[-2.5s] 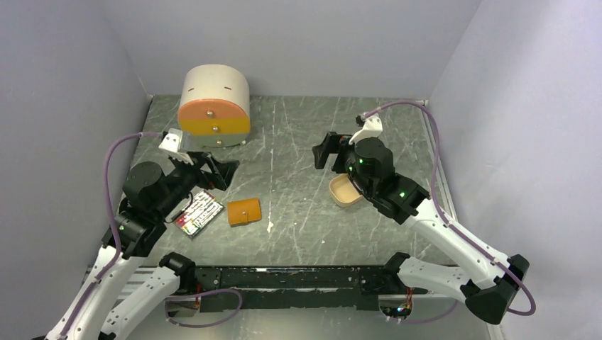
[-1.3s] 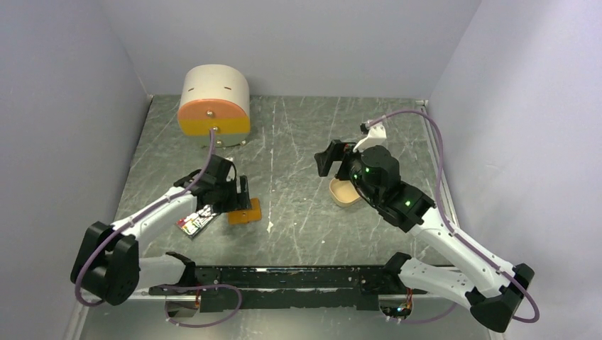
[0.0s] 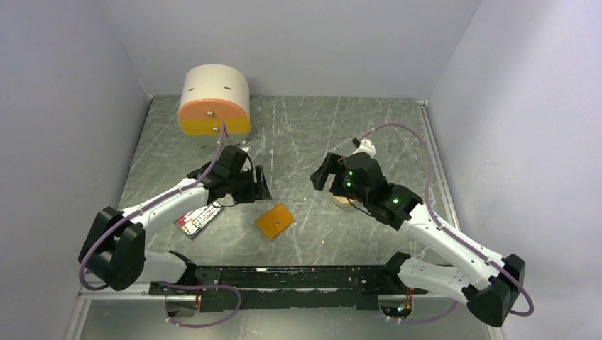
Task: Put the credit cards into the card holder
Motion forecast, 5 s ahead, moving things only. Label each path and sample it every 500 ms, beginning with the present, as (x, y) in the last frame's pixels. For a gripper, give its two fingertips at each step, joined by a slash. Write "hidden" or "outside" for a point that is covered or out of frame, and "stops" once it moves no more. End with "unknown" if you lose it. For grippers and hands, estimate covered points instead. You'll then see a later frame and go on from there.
orange card holder: (275, 221) (278, 223) (283, 226) (288, 229) (288, 229) (288, 229) (284, 228) (278, 226) (282, 228) (289, 228) (301, 229)
robot's left gripper: (255, 200)/(271, 197) (263, 221)/(276, 218) (272, 230)/(282, 226) (267, 223)/(276, 218) (264, 221)/(273, 216) (264, 226)/(272, 220) (268, 232)/(275, 228) (270, 216)/(281, 212) (273, 219)/(284, 215) (277, 223)/(284, 219) (284, 221)/(289, 218)
robot's right gripper: (312, 176)/(335, 181) (300, 202)/(317, 210) (292, 211)/(306, 216) (281, 220)/(293, 220) (283, 226)/(293, 224) (292, 223)/(293, 223) (288, 223)/(288, 223) (282, 208)/(282, 208) (284, 207)/(284, 207) (294, 213)/(295, 213) (319, 223)/(320, 223)

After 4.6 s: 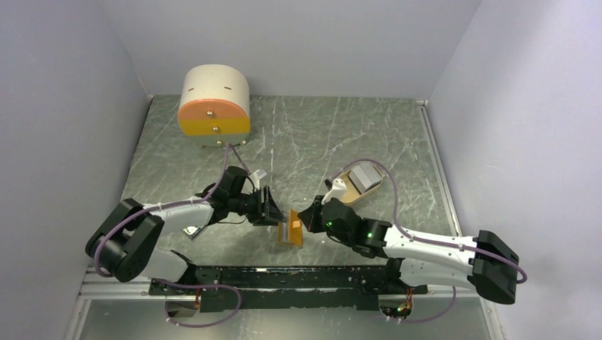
orange card holder: (291, 228) (305, 229) (305, 231) (299, 230) (299, 230) (299, 229) (297, 231) (296, 232) (298, 232) (296, 230) (294, 228)
robot's left gripper: (279, 223)/(286, 220) (284, 223)/(290, 220) (289, 223)/(299, 220) (288, 222)/(299, 220) (287, 226)/(297, 224) (287, 224)/(299, 222) (288, 223)/(299, 221) (289, 223)/(298, 222) (288, 221)/(295, 221) (289, 220)/(289, 220) (287, 214)/(287, 214)
robot's right gripper: (300, 214)/(300, 214) (323, 224)/(323, 224) (318, 223)/(318, 223) (306, 216)/(306, 216) (307, 216)/(307, 216) (307, 217)/(308, 217) (304, 217)/(304, 217) (303, 216)/(304, 216) (313, 222)/(313, 222) (310, 222)/(321, 222) (287, 218)/(296, 217)

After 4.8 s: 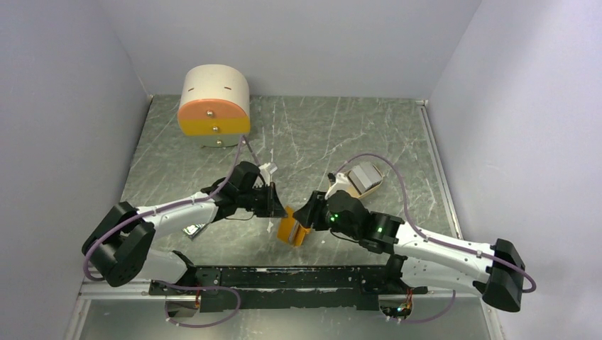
robot's left gripper: (287, 216)/(287, 216) (284, 216)/(284, 216) (281, 219)/(281, 219) (279, 222)/(280, 222) (279, 223)/(279, 223) (280, 223)/(281, 223) (282, 223)/(283, 222) (281, 225)/(290, 222) (284, 228)/(294, 225) (282, 225)/(292, 222) (279, 228)/(285, 226)
robot's right gripper: (294, 214)/(304, 214) (286, 223)/(294, 223) (295, 229)/(306, 229) (298, 227)/(310, 228) (301, 228)/(314, 230) (294, 227)/(306, 228) (293, 228)/(298, 228) (298, 233)/(303, 233) (293, 231)/(298, 231) (287, 227)/(292, 227) (285, 228)/(290, 228)

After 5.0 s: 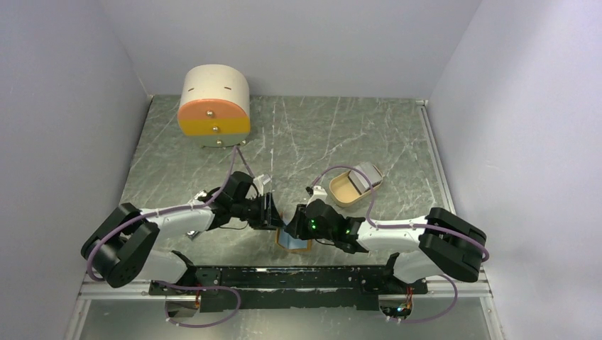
robot's left gripper: (278, 227)/(285, 226) (275, 224)/(283, 223) (275, 222)/(280, 221) (275, 222)/(276, 222) stops
robot's right gripper: (285, 228)/(290, 228) (286, 231)/(290, 231) (285, 231)/(290, 230) (293, 230)/(298, 229) (302, 227)/(307, 227) (298, 215)/(304, 215) (322, 175)/(334, 174) (341, 176)/(358, 171) (353, 178)/(368, 172) (352, 176)/(368, 170) (353, 181)/(369, 174)

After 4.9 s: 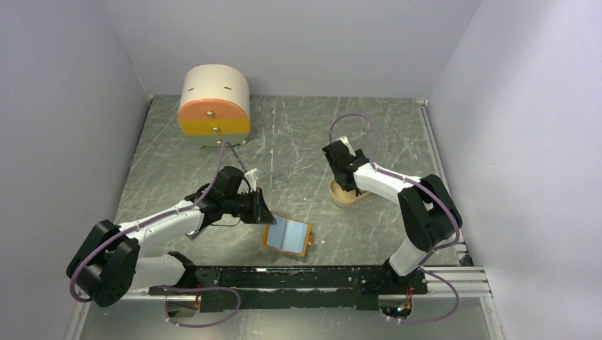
grey credit card with black stripe: hidden hidden hidden hidden hidden hidden (298, 211) (294, 218) (290, 226) (289, 230) (289, 231)
robot's right gripper: (353, 181)/(369, 174) (355, 180)/(369, 174) (356, 178)/(368, 173) (357, 177)/(363, 175) (357, 177)/(358, 176) (351, 166)/(352, 166) (314, 196)/(314, 196) (291, 216)/(291, 216) (291, 223)/(291, 223) stops

